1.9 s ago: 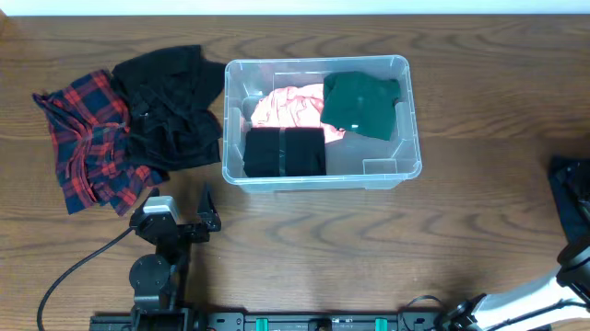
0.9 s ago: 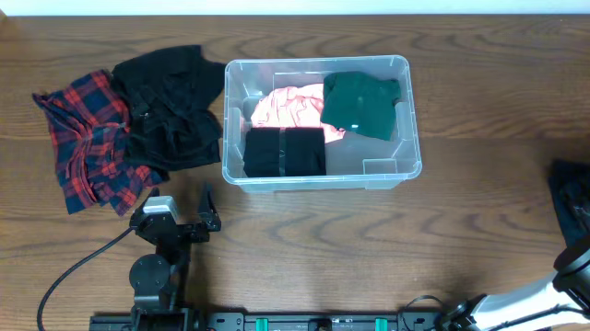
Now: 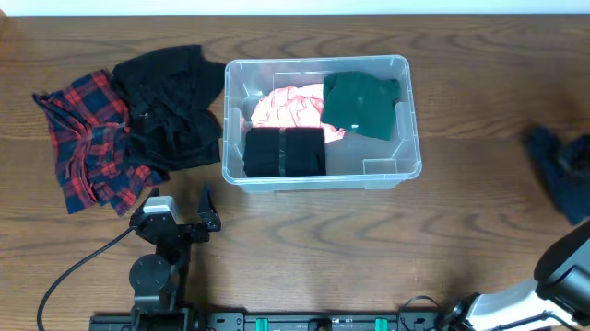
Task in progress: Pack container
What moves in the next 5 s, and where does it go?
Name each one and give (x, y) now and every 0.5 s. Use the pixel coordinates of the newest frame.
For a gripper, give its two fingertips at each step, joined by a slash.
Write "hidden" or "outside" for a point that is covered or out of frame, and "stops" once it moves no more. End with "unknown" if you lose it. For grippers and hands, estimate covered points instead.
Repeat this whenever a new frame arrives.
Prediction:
navy folded garment: (563, 173) (525, 99) (380, 81) (367, 106) (354, 132) (350, 149) (358, 153) stops
robot's right gripper: (573, 173)/(573, 173) (531, 95)/(531, 95) (401, 84)/(401, 84) (364, 110)/(364, 110) (364, 136)/(364, 136) (352, 145)/(376, 139) (360, 127)/(363, 126) (353, 140)/(353, 140) (343, 143)/(343, 143) (343, 152)/(343, 152) (356, 86)/(399, 77)

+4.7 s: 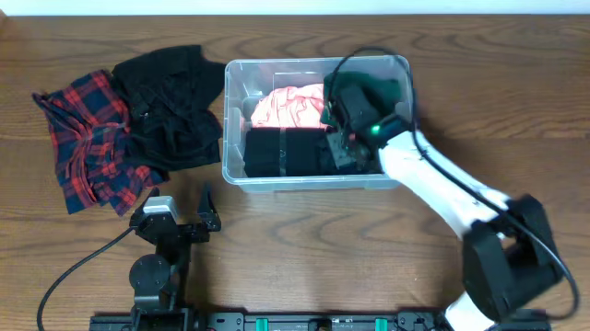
large black garment: (170, 109) (170, 109) (170, 109) (170, 109) (170, 109) (170, 109) (170, 109) (170, 109) (171, 109) (170, 103) (159, 81)
robot's left gripper: (159, 188)/(206, 184) (159, 188)/(206, 184) (159, 188)/(206, 184) (166, 191)/(211, 187) (141, 131)/(195, 122) (119, 59)/(172, 48) (132, 70)/(176, 62) (132, 94)/(173, 87) (150, 86)/(153, 86) (147, 74)/(149, 74) (116, 35)/(118, 34)
robot's right gripper: (339, 143)/(348, 140) (414, 69)/(473, 70) (495, 104)/(545, 123) (483, 118)/(531, 136) stops

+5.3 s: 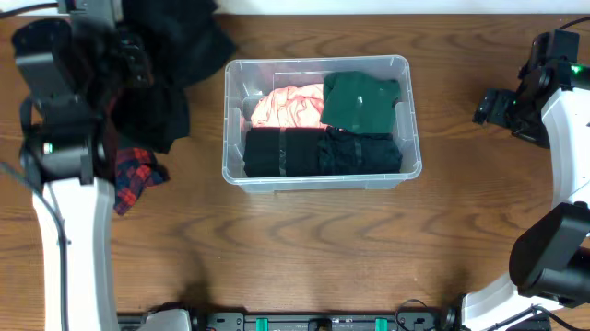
large black garment: (160, 64) (252, 86) (323, 103) (327, 106) (321, 117) (319, 123) stops
robot's left gripper: (132, 23)/(135, 23) (242, 38)/(245, 39) (321, 68)/(323, 70) (328, 73)/(329, 75) (320, 97)/(322, 99) (315, 78)/(343, 116) (301, 62)/(337, 94) (295, 98)/(330, 112) (295, 99)/(330, 113) (284, 66)/(326, 84) (125, 89)/(180, 82)

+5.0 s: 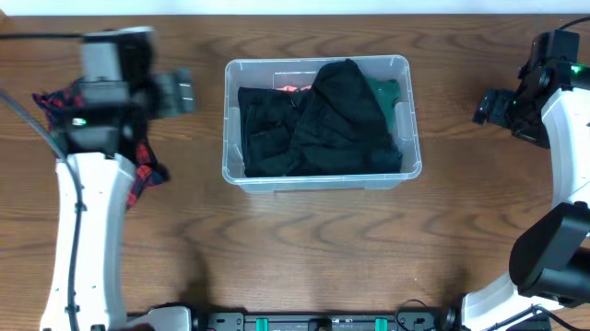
red plaid shirt: (97, 143) (97, 143) (97, 143) (99, 143) (105, 141) (112, 135) (124, 113) (162, 84) (225, 79) (258, 85) (320, 115)
robot's left gripper: (125, 89)/(180, 82) (76, 136)/(117, 108) (25, 151)/(56, 114) (32, 166)/(57, 133) (48, 159)/(73, 131) (83, 133)/(88, 128) (100, 111)/(101, 109) (119, 42)/(120, 40) (211, 39)/(213, 37) (246, 64)/(249, 66) (306, 100)/(308, 103)

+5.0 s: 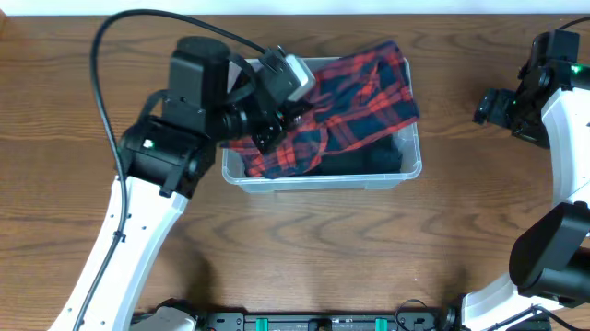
red plaid shirt: (320, 115) (320, 126) (319, 126) (319, 127) (318, 127) stops
robot's left gripper: (306, 100)/(308, 103) (321, 111)/(322, 114) (316, 94)/(334, 137) (322, 70)/(347, 114) (313, 78)/(318, 82) (315, 100)/(317, 101) (310, 99)/(318, 102) (268, 71)/(320, 88) (182, 118)/(240, 123) (118, 133)/(176, 120) (144, 180)/(193, 171)

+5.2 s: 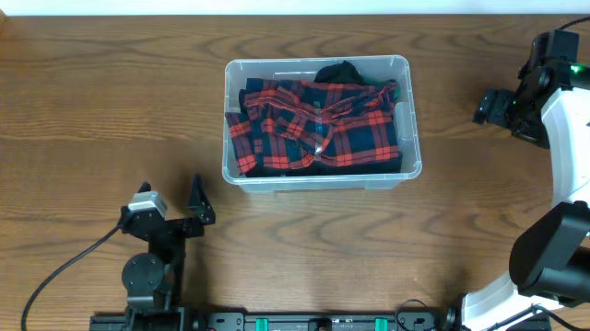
robot's right gripper: (482, 119)/(530, 137) (482, 119)/(530, 137) (482, 119)/(530, 137) (482, 119)/(530, 137) (482, 119)/(530, 137) (493, 99)/(549, 117) (484, 103)/(548, 111) (433, 168)/(488, 162) (424, 181)/(474, 174) (414, 189)/(464, 181) (414, 190)/(464, 180)

